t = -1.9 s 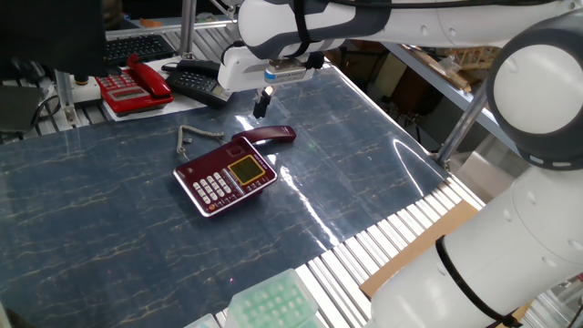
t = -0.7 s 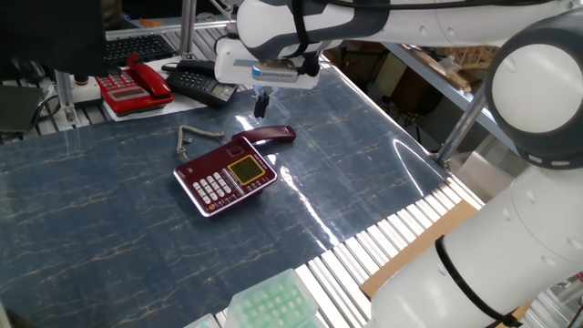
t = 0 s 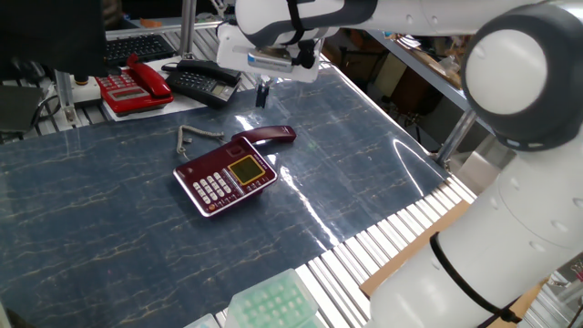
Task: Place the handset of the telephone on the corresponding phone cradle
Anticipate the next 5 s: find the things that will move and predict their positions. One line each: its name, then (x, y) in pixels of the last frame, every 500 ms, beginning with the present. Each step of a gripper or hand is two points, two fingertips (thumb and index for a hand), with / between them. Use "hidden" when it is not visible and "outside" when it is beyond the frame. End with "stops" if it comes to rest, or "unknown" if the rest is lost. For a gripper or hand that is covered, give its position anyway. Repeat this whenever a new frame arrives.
gripper: (260, 106)/(260, 106) (261, 98)/(261, 98) (261, 95)/(261, 95) (261, 94)/(261, 94) (260, 94)/(260, 94) (260, 95)/(260, 95) (260, 95)/(260, 95) (265, 96)/(265, 96) (270, 97)/(270, 97) (273, 103)/(273, 103) (275, 107)/(275, 107)

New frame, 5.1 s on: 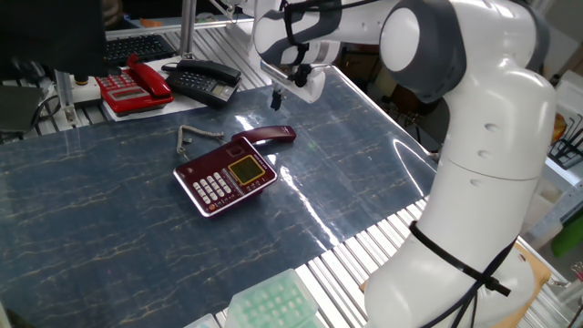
gripper: (274, 109)/(274, 109) (273, 112)/(273, 112) (272, 116)/(272, 116) (272, 116)/(272, 116) (272, 116)/(272, 116) (271, 117)/(271, 117) (271, 118)/(271, 118) (269, 123)/(269, 123) (268, 126)/(268, 126) stops

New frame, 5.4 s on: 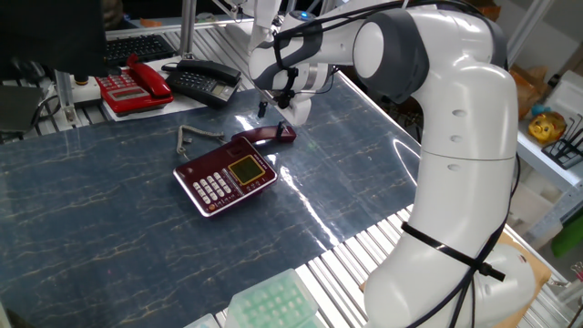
maroon telephone handset: (264, 135) (264, 135) (264, 135) (264, 135) (264, 135) (264, 135) (263, 134) (263, 134) (265, 128) (264, 124) (261, 118)
gripper: (268, 127)/(268, 127) (274, 133)/(262, 121) (274, 142)/(257, 123) (273, 143)/(257, 124) (274, 143)/(258, 125) (274, 143)/(258, 125) (274, 143)/(258, 125) (274, 143)/(258, 125) (272, 134)/(263, 125) (273, 127)/(264, 118) (267, 115)/(259, 106)

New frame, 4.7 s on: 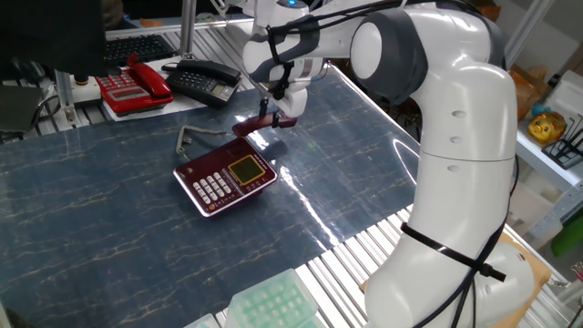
maroon telephone handset: (264, 122) (259, 116) (254, 111) (249, 115) (249, 117) (248, 117) (245, 117) (242, 117) (235, 121) (230, 125) (222, 132)
grey coiled phone cord: (192, 136) (191, 135) (189, 134) (188, 135) (188, 136) (188, 138) (187, 138) (185, 138) (182, 138) (176, 141) (162, 151)
gripper: (272, 126)/(263, 117) (265, 113)/(257, 104) (264, 114)/(254, 105) (259, 119)/(249, 110) (259, 120)/(248, 111) (260, 120)/(248, 112) (259, 120)/(248, 111) (253, 120)/(242, 111) (250, 123)/(239, 114) (239, 129)/(228, 119) (234, 134)/(224, 125)

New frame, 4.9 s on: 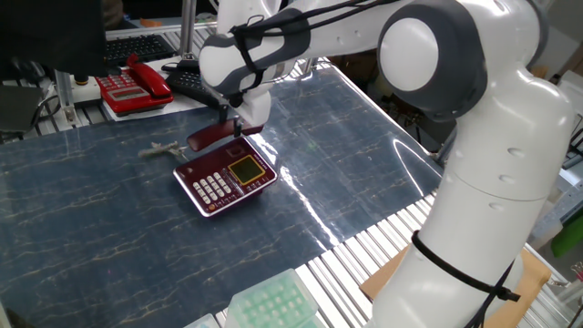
maroon telephone handset: (223, 131) (220, 136) (214, 142) (212, 145) (211, 148) (212, 151) stops
grey coiled phone cord: (162, 150) (159, 152) (156, 154) (155, 155) (154, 156) stops
gripper: (235, 134)/(224, 124) (230, 139)/(220, 129) (226, 143)/(216, 133) (224, 148)/(214, 138) (222, 151)/(213, 140) (223, 153)/(213, 142) (223, 155)/(213, 144) (222, 155)/(213, 145) (222, 155)/(213, 145) (222, 155)/(213, 145) (228, 159)/(208, 140)

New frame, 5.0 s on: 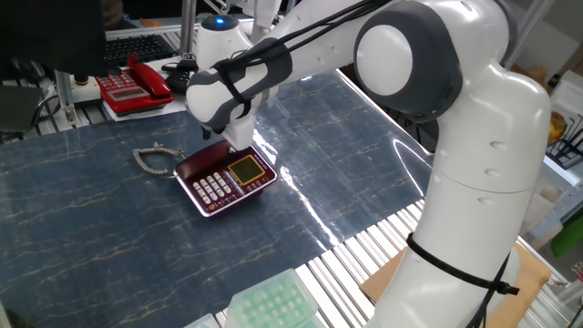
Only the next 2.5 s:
human hand: outside outside outside (116, 18)/(112, 26) (126, 23)/(123, 32) (133, 26)/(130, 35)
gripper: (228, 160)/(208, 140) (233, 155)/(208, 137) (243, 146)/(213, 133) (250, 140)/(217, 131) (256, 135)/(221, 129) (262, 125)/(227, 124)

